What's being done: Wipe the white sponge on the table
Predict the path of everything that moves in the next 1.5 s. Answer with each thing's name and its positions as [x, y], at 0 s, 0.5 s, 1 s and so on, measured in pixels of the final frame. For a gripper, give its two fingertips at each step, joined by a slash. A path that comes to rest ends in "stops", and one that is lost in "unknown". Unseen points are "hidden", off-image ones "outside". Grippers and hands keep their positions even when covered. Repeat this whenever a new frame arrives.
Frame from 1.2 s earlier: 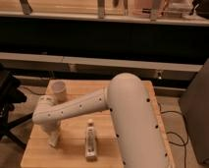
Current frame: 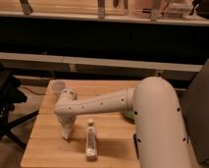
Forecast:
white sponge: [68, 137] [74, 134] [75, 132] [77, 129]
robot's right gripper: [69, 125]/[67, 126] [76, 123]/[74, 123] [82, 121]/[81, 121] [78, 119]/[77, 119]

